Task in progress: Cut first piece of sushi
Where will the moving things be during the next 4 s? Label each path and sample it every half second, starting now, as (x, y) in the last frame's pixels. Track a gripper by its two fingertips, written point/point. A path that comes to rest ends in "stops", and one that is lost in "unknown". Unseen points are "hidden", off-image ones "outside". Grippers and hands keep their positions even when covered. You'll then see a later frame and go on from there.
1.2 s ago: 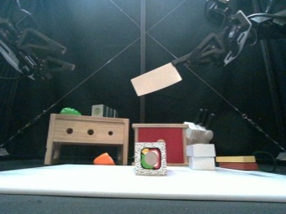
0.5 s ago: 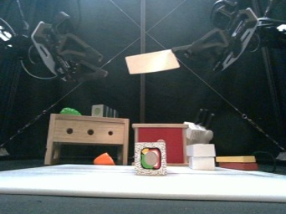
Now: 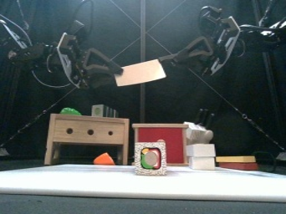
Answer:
wooden toy cleaver with black handle: (146, 71) (139, 99) (149, 72) (145, 78) (144, 107) (145, 115) (145, 123) (146, 134) (146, 147)
left gripper: (122, 71)/(121, 78) (124, 76)/(123, 80) (122, 72)/(123, 84) (124, 83)/(122, 84) (121, 113)/(119, 113) (121, 122)/(119, 121) (121, 131)/(119, 130) (121, 143)/(119, 141) (121, 156)/(119, 154)
right gripper: (173, 59)/(172, 62) (166, 78)/(164, 81) (181, 60)/(179, 64) (179, 73)/(177, 75) (188, 107)/(185, 106) (190, 115)/(187, 114) (191, 123)/(189, 122) (193, 136)/(190, 135) (194, 153)/(191, 151)

